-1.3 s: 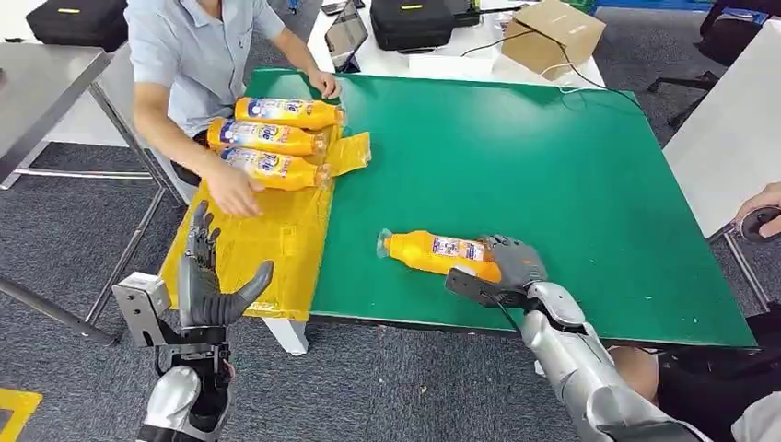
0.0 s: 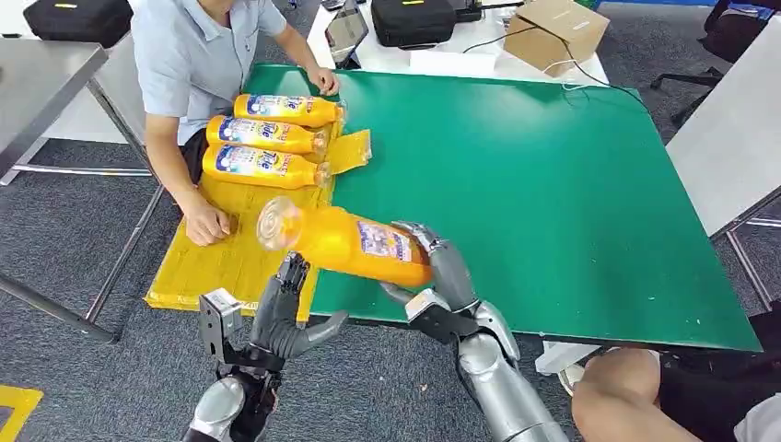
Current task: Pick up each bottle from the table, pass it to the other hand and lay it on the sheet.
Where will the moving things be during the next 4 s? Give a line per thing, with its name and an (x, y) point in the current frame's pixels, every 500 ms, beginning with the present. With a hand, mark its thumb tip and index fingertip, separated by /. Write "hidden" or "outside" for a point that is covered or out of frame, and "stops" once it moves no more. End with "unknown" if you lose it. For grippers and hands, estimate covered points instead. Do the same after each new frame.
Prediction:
orange juice bottle: (348, 243) (317, 258) (301, 256) (295, 232) (290, 226) (285, 238) (282, 245) stops
left robot hand: (344, 315)/(299, 254) (347, 303)/(311, 227) (341, 288)/(296, 231) (327, 258)/(272, 222) (313, 248)/(274, 214) (299, 255)/(286, 221) (282, 260)/(271, 225) (262, 259)/(214, 227) (241, 258)/(157, 228)
right robot hand: (382, 283)/(394, 223) (353, 295)/(358, 239) (322, 316)/(335, 242) (320, 319)/(339, 236) (333, 317)/(343, 237) (341, 320)/(338, 242) (360, 323)/(355, 242) (397, 324)/(405, 234) (434, 325)/(455, 226)
human hand (person in light blue shirt) on the left: (228, 228)/(222, 237) (227, 226)/(221, 237) (228, 226)/(222, 236) (207, 231)/(201, 241) (191, 234)/(185, 245) (189, 235)/(181, 245) (188, 236)/(179, 244) outside outside
human hand (person in light blue shirt) on the right: (317, 85)/(323, 93) (317, 85)/(324, 93) (318, 84)/(325, 91) (318, 82)/(326, 88) (317, 82)/(326, 89) (317, 83)/(326, 90) (319, 76)/(328, 83) (324, 57)/(335, 65) (330, 39)/(342, 46)

